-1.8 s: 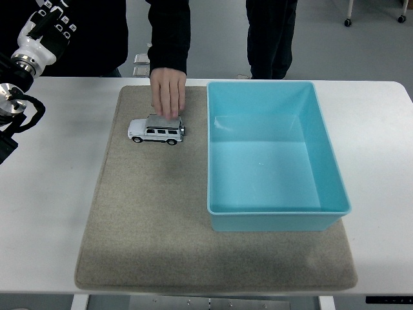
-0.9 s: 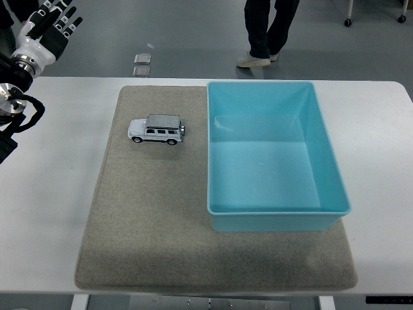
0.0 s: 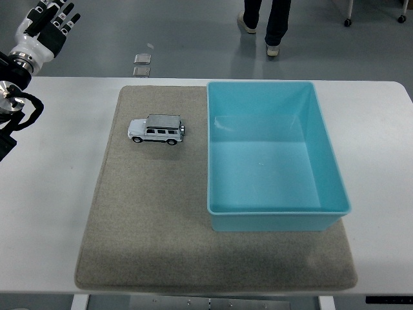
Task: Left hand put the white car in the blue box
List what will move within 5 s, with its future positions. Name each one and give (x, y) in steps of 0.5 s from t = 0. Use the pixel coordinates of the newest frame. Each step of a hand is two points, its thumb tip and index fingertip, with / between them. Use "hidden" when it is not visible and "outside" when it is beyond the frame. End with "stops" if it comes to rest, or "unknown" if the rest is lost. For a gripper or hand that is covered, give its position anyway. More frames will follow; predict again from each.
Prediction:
left black and white robot hand: (56, 7)/(50, 0) (50, 2)/(41, 0) (47, 1)/(40, 0) (97, 42)/(92, 5) (126, 84)/(130, 25) (142, 123)/(158, 66) (154, 133)/(170, 80) (159, 141)/(175, 91) (162, 144)/(178, 96) (164, 144)/(178, 102) (164, 142)/(175, 113)

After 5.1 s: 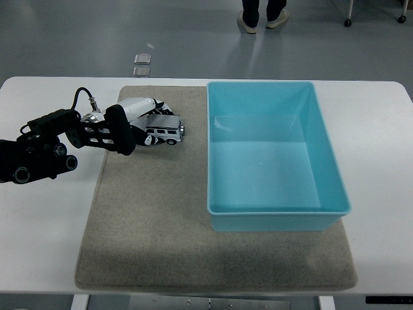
white toy car: (156, 129) (155, 129) (142, 90) (164, 55) (231, 79) (259, 131) (260, 153) (259, 157) stops
left black and white robot hand: (165, 141)/(174, 116) (163, 141)/(172, 116) (152, 102)/(161, 75) (173, 69)/(183, 38) (236, 94)/(251, 63) (262, 145)/(280, 118) (263, 167)/(280, 141) (257, 170)/(291, 121) (258, 69)/(268, 0) (170, 18)/(149, 0) (105, 6)/(86, 0)

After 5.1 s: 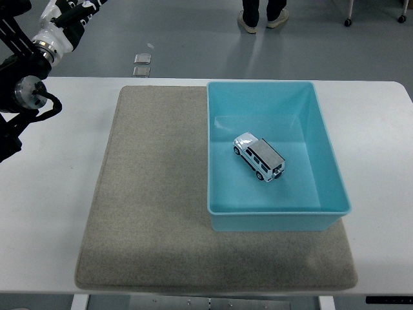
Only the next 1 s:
left black and white robot hand: (96, 8)/(81, 0) (90, 39)/(86, 9) (86, 39)/(83, 9)

